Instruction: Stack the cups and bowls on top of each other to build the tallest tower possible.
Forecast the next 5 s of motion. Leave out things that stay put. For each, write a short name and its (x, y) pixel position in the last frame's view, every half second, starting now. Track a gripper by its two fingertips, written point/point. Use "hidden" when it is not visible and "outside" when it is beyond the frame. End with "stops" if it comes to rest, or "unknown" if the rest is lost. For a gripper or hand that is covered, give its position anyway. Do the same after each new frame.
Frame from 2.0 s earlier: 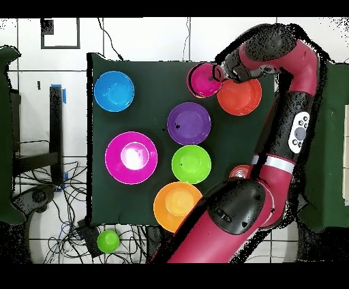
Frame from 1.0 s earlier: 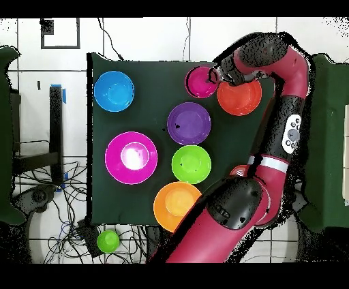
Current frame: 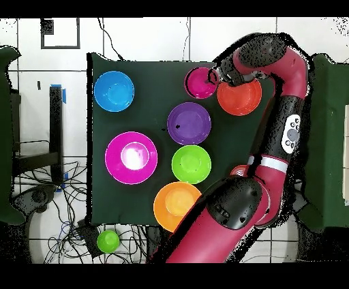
gripper: (208, 81)/(208, 81) (208, 81)/(208, 81) (209, 82)/(209, 82) (209, 82)/(209, 82) (206, 84)/(212, 81) (205, 84)/(213, 81) (206, 83)/(214, 79) (212, 77)/(220, 74) (222, 79)/(232, 75) (239, 94)/(249, 90) (246, 123)/(255, 118)

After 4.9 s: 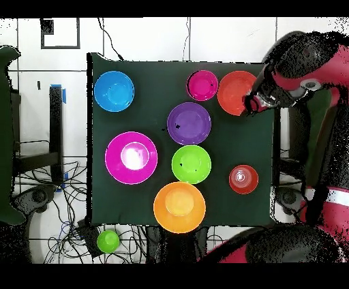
gripper: (247, 115)/(256, 110) (236, 134)/(246, 128) (214, 145)/(227, 143) (219, 154)/(231, 154) (234, 157)/(246, 157) (238, 167)/(250, 168) (230, 179)/(241, 181) (226, 185)/(236, 187) (225, 191)/(235, 193) (225, 196)/(235, 198) (227, 196)/(237, 198)

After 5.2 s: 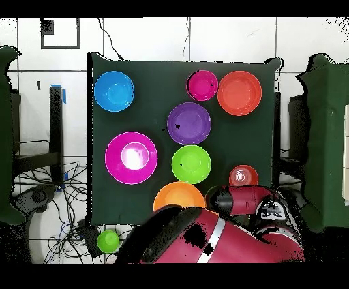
gripper: (230, 194)/(240, 197) (237, 190)/(247, 193) (236, 186)/(246, 189) (231, 181)/(241, 184) (230, 180)/(239, 183) (230, 179)/(240, 182) (238, 176)/(248, 179) (240, 170)/(250, 174) (229, 163)/(240, 167) (226, 161)/(236, 164) (223, 164)/(233, 167)

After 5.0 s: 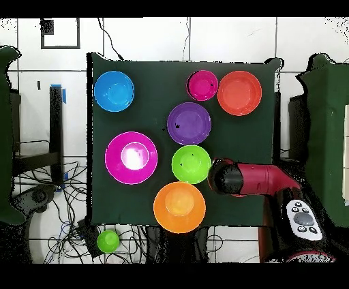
small red cup: (239, 182) (239, 182) (239, 182) (239, 182) (242, 186) (245, 185) hidden (246, 170) (243, 157) (231, 121) (221, 97)
gripper: (224, 163)/(234, 166) (220, 166)/(230, 169) (221, 173)/(231, 176) (223, 185)/(233, 187) (229, 184)/(229, 184) (231, 181)/(231, 181) (236, 172)/(236, 172) (233, 167)/(233, 167) (227, 152)/(227, 152) (217, 117)/(217, 117) (208, 90)/(208, 90)

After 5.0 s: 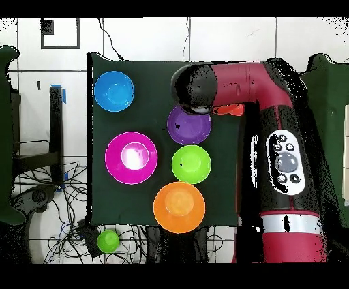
small red cup: (221, 97) (215, 87) (208, 83) (205, 81) (205, 79) (205, 77) (202, 75) (197, 75) (195, 76) (197, 76) (198, 75)
gripper: (208, 90)/(208, 90) (200, 82)/(200, 82) (193, 80)/(193, 80) (190, 80)/(190, 80) (190, 79)/(190, 79) (190, 77)/(190, 77) (186, 75)/(186, 75) (178, 76)/(178, 76) (179, 79)/(179, 79) (183, 76)/(183, 76) (184, 76)/(184, 76)

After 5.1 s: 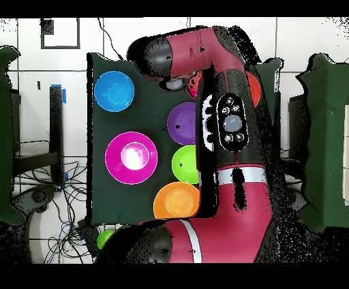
small red cup: (198, 75) (202, 75) (203, 75) (203, 79) (203, 82) (203, 83) (204, 84) stops
gripper: (185, 76)/(185, 76) (192, 75)/(192, 75) (194, 76)/(194, 76) (192, 81)/(192, 81) (189, 86)/(189, 86) (189, 86)/(189, 86) (191, 87)/(191, 87) (195, 89)/(195, 89) stops

